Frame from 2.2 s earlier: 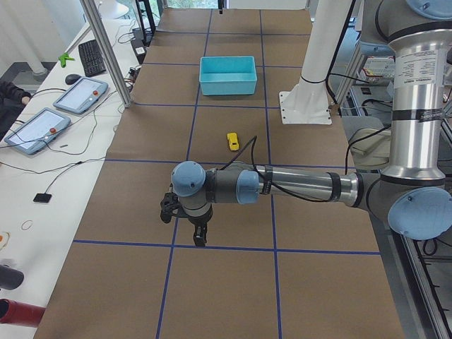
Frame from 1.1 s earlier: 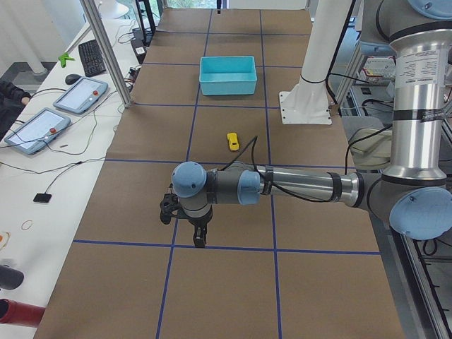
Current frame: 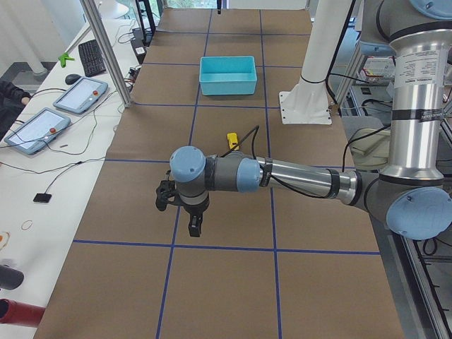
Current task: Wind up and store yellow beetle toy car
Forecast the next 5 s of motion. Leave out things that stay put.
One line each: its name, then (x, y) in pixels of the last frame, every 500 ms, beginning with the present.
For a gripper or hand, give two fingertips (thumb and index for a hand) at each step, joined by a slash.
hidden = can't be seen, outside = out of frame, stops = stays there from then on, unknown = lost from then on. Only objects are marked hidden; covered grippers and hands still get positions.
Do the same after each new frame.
robot's left gripper: (198, 233)/(202, 208) (180, 176)/(187, 155) (188, 131)/(202, 117) (211, 111)/(227, 103) (225, 109)/(242, 104) (228, 116)/(245, 114) (229, 126)/(246, 124) (228, 133)/(245, 132) (227, 136)/(244, 134) stops

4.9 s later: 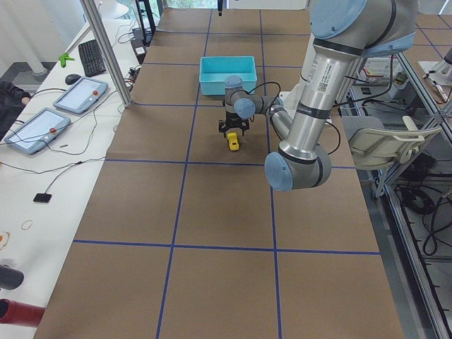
yellow beetle toy car: (233, 141) (232, 140) (231, 140) (231, 139) (230, 137) (229, 137) (230, 139) (232, 142) (232, 148) (233, 153) (233, 154)
robot's left gripper: (225, 138)/(242, 136) (225, 139)/(240, 137) (227, 139)/(237, 138) (226, 136)/(235, 135) (224, 132)/(233, 131) (225, 133)/(234, 133) (226, 135)/(235, 135) (227, 139)/(236, 138) (228, 144)/(237, 143) (228, 149)/(237, 148) (229, 153)/(238, 153)

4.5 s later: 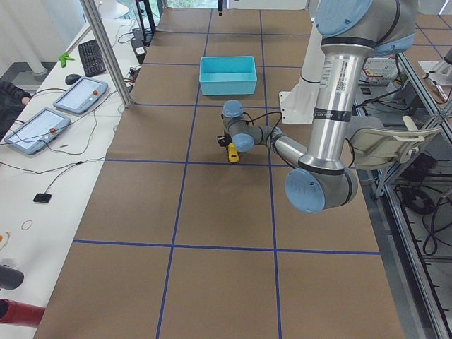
yellow beetle toy car: (233, 153) (233, 154) (233, 155) (231, 149) (227, 121) (224, 103) stops
robot's left gripper: (228, 149)/(237, 148) (229, 154)/(238, 153) (229, 158)/(239, 157) (224, 158)/(241, 157) (222, 159)/(239, 158) (221, 160)/(239, 158) (207, 163)/(226, 159) (185, 176)/(204, 168) (177, 196)/(193, 182) (179, 224)/(191, 203) (189, 252)/(197, 226)
robot's right gripper: (221, 16)/(222, 11) (221, 16)/(222, 11) (221, 16)/(222, 11) (221, 16)/(222, 11) (221, 16)/(222, 11) (221, 16)/(222, 11) (221, 16)/(221, 11) (217, 16)/(217, 11) (214, 19)/(212, 15) (210, 27)/(205, 22) (210, 36)/(202, 32)

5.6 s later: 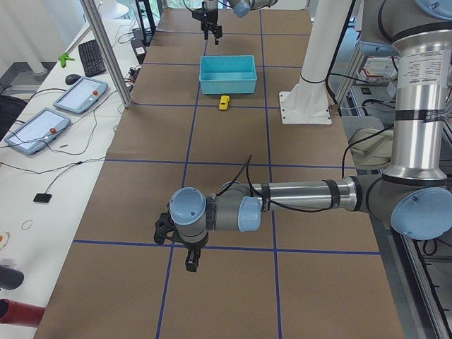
human hand: outside outside (16, 100)/(13, 108) (23, 97)/(21, 104) (30, 95)/(28, 100) (34, 93)/(33, 97) stops
robot's left gripper: (195, 264)/(201, 237) (195, 262)/(200, 235) (197, 256)/(200, 230) (199, 254)/(201, 227) (201, 256)/(204, 229) stops
robot's right gripper: (217, 45)/(207, 40) (224, 55)/(211, 50) (231, 79)/(217, 76) (235, 92)/(220, 89) (239, 97)/(224, 95) (237, 97)/(222, 96) (233, 98)/(218, 96) (230, 100)/(215, 99) (230, 100)/(215, 99) (229, 101)/(217, 100) (227, 101)/(220, 101)

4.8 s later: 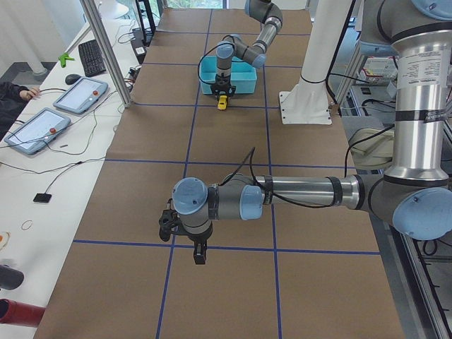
yellow beetle toy car: (222, 102) (225, 93) (227, 83) (229, 73) (230, 66) (227, 71) (228, 73) (228, 75) (230, 78) stops
robot's right gripper: (227, 102)/(220, 101) (229, 99)/(221, 98) (231, 81)/(224, 81) (233, 62)/(226, 62) (234, 64)/(227, 64) (231, 70)/(224, 71) (232, 73)/(225, 73) (232, 73)/(225, 73) (236, 69)/(221, 70) (232, 51)/(218, 51) (229, 24)/(217, 22)

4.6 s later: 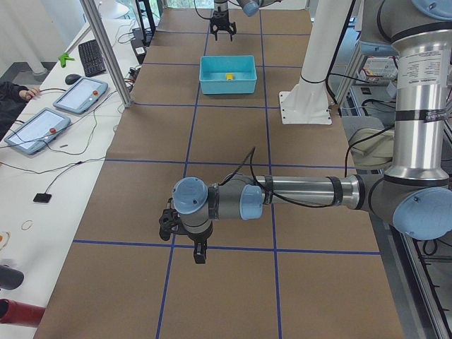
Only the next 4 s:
human hand: (35, 93)/(34, 97) outside outside outside outside (20, 85)/(21, 90) (31, 86)/(34, 91) (37, 86)/(40, 92) (37, 86)/(40, 92)
robot's right gripper: (232, 43)/(218, 43) (228, 18)/(218, 15) (235, 8)/(230, 3) (239, 4)/outside (236, 3)/outside (235, 4)/outside (234, 4)/outside (234, 4)/outside (230, 3)/outside

